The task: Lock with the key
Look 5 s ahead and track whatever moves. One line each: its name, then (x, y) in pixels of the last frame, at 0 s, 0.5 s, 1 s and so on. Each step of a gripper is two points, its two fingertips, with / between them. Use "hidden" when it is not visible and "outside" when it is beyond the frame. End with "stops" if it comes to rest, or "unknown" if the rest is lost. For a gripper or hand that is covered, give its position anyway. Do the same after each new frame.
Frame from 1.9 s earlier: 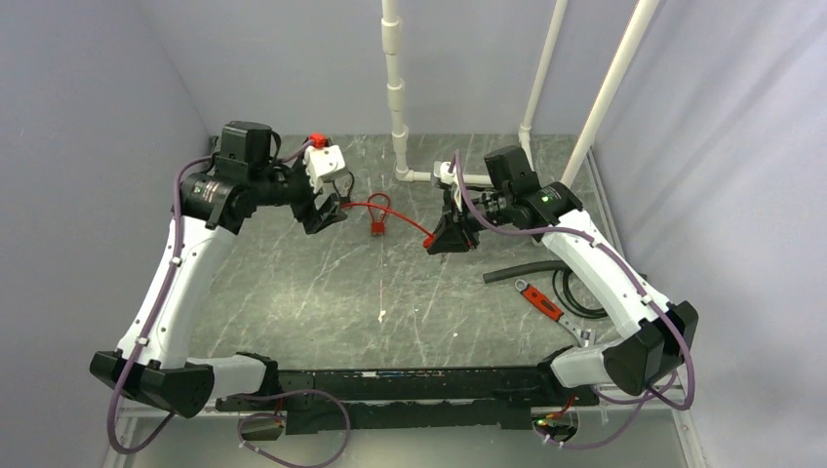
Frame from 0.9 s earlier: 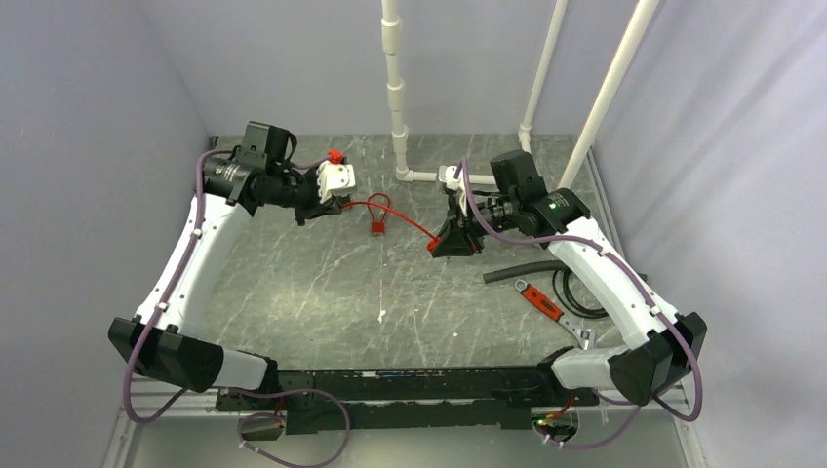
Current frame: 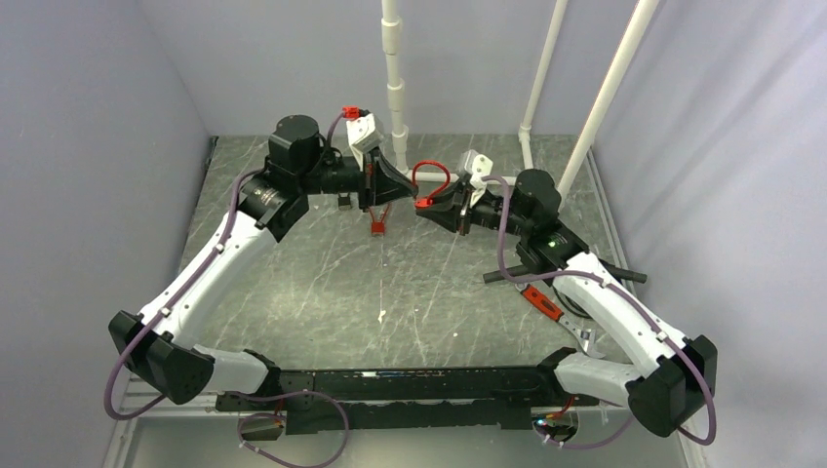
red cable padlock: (429, 186) (430, 181) (422, 180) (418, 178) (419, 170) (426, 151) (432, 134) (432, 127) (433, 121) (440, 114) (450, 106)
small silver key: hidden hidden hidden (424, 218) (424, 213) (423, 197) (422, 182) (419, 177) (416, 173) (424, 169) (436, 163)
robot's left gripper: (418, 189)/(418, 189) (422, 185)/(422, 185) (414, 186)/(414, 186) (412, 193)/(412, 193) (408, 181)/(408, 181) (400, 167)/(404, 179) (389, 153)/(399, 170) (416, 166)/(422, 178) (419, 168)/(419, 169) (421, 177)/(421, 177) (416, 167)/(410, 180)
robot's right gripper: (417, 208)/(419, 202) (416, 203)/(419, 197) (413, 201)/(416, 195) (411, 204)/(414, 199) (411, 198)/(414, 193) (410, 188)/(413, 183) (417, 161)/(421, 159) (415, 153)/(418, 153) (412, 150)/(415, 150) (413, 155)/(414, 154) (426, 140)/(428, 137)

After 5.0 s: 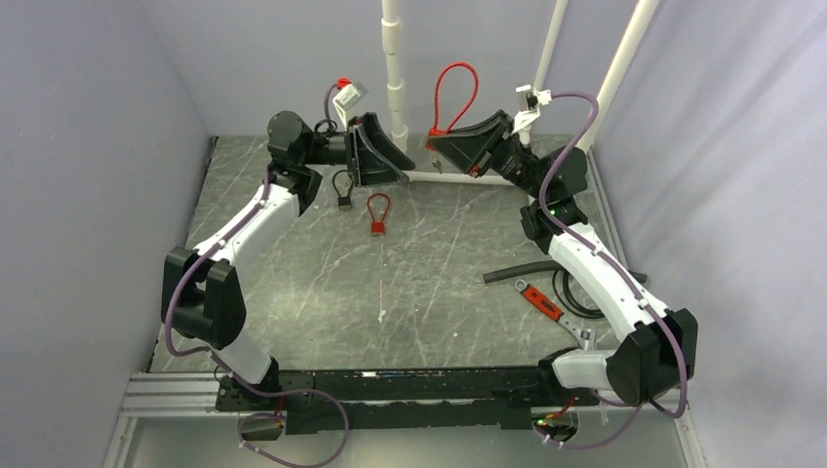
red cable padlock: (451, 105) (438, 120) (426, 136) (423, 146) (422, 156) (430, 145) (443, 124) (452, 104) (448, 102) (444, 102) (440, 107)
small silver key: (437, 163) (428, 176) (419, 188) (416, 198) (414, 207) (418, 194) (425, 172) (425, 152) (419, 153) (416, 156) (416, 163)
robot's left gripper: (414, 165)/(409, 178) (402, 115)/(399, 137) (433, 133)/(429, 145) (436, 149)/(436, 149) (434, 159)/(434, 159) (435, 165)/(435, 165) (413, 136)/(413, 149) (401, 125)/(404, 146) (418, 140)/(417, 153) (418, 148)/(418, 149) (417, 155)/(417, 155)
robot's right gripper: (428, 138)/(430, 135) (425, 155)/(426, 151) (413, 171)/(413, 167) (410, 176)/(411, 172) (409, 198)/(410, 189) (407, 195)/(408, 187) (410, 183)/(411, 180) (427, 124)/(429, 121) (418, 128)/(419, 125) (414, 132)/(415, 128) (413, 137)/(413, 133)

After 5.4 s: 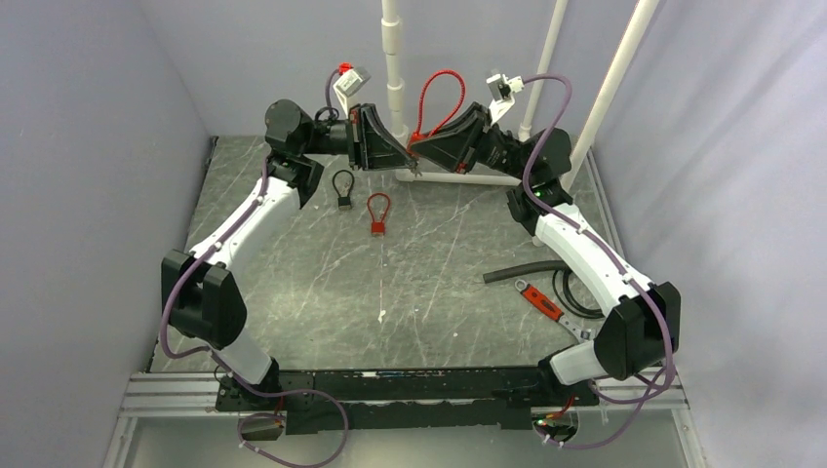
robot's left gripper: (417, 163)/(417, 163) (415, 168)/(415, 168) (414, 178)/(414, 178) (406, 167)/(404, 186) (417, 150)/(416, 166) (422, 155)/(422, 156) (420, 171)/(420, 171) (417, 174)/(417, 174) (423, 183)/(423, 183) (419, 169)/(419, 169) (419, 173)/(419, 173)
robot's right gripper: (411, 142)/(411, 139) (411, 148)/(411, 145) (408, 156)/(408, 153) (423, 127)/(424, 123) (417, 137)/(418, 133) (415, 142)/(415, 137) (412, 155)/(412, 150) (409, 156)/(410, 152) (412, 164)/(411, 160) (412, 149)/(414, 146) (412, 151)/(412, 148)

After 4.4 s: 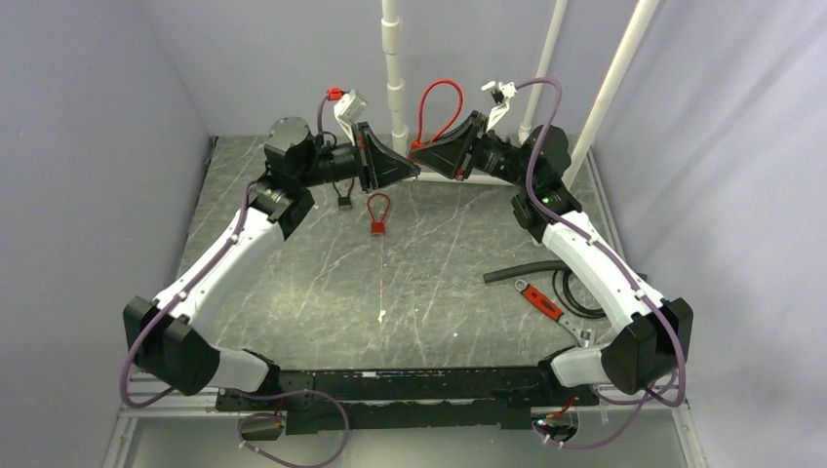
red cable padlock: (437, 119) (435, 121) (434, 122) (433, 116) (432, 109) (432, 117) (459, 109) (450, 114) (445, 118) (443, 120) (441, 132)
small silver key: (416, 175) (416, 178) (415, 180) (410, 174) (406, 168) (413, 175) (427, 158) (423, 166) (420, 171) (420, 173) (419, 183)
robot's left gripper: (419, 169)/(419, 169) (419, 173)/(419, 173) (421, 180)/(421, 180) (411, 164)/(411, 164) (408, 163)/(408, 163) (417, 170)/(417, 170) (379, 159)/(380, 175) (398, 153)/(402, 180) (422, 168)/(423, 179) (423, 166)/(423, 168) (424, 180)/(424, 180)
robot's right gripper: (412, 149)/(414, 146) (412, 151)/(412, 148) (412, 158)/(412, 154) (407, 142)/(410, 141) (406, 140)/(407, 137) (409, 146)/(409, 141) (425, 138)/(425, 132) (417, 146)/(419, 141) (415, 148)/(416, 143) (413, 150)/(415, 146) (412, 165)/(411, 160)

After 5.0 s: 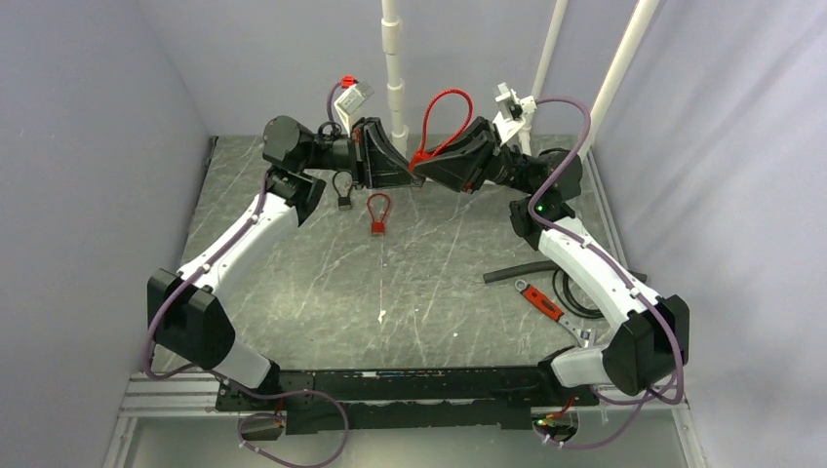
red cable padlock: (441, 132) (435, 125) (446, 109) (456, 106) (413, 181) (406, 224) (411, 225) (411, 231) stops
small silver key: (419, 184) (417, 181) (423, 201) (422, 225) (340, 198) (334, 208) (333, 208) (333, 208) (344, 201) (389, 213) (407, 223)
robot's left gripper: (424, 180)/(424, 180) (422, 188)/(422, 188) (420, 177)/(420, 177) (423, 217)/(423, 217) (340, 190)/(340, 190) (330, 204)/(330, 204) (331, 204)/(331, 204) (332, 204)/(332, 204) (344, 194)/(344, 194) (397, 201)/(397, 201) (411, 222)/(411, 222)
robot's right gripper: (412, 165)/(411, 160) (409, 168)/(409, 162) (409, 151)/(411, 147) (423, 137)/(423, 131) (401, 210)/(403, 207) (400, 247)/(404, 248) (403, 242)/(406, 244) (399, 242)/(415, 249) (407, 229)/(432, 231) (435, 245)/(459, 231) (453, 249)/(479, 234)

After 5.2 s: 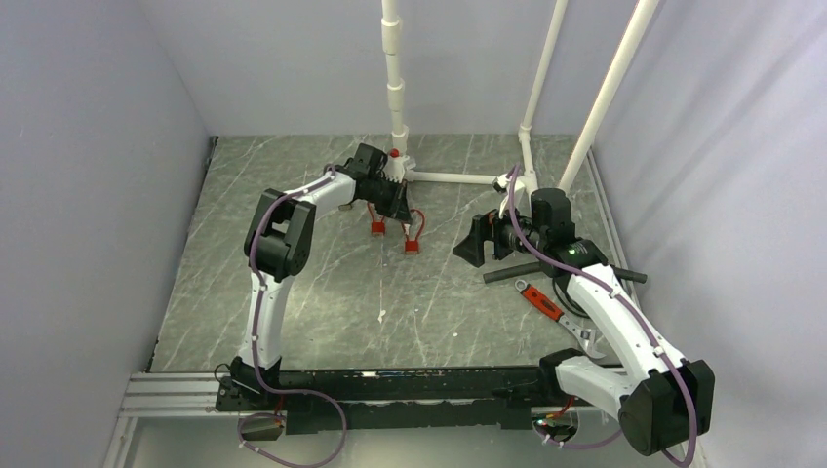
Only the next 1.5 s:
robot's left gripper: (412, 222)/(412, 222) (411, 223)/(417, 225) (396, 195)/(416, 204) (291, 200)/(321, 203)

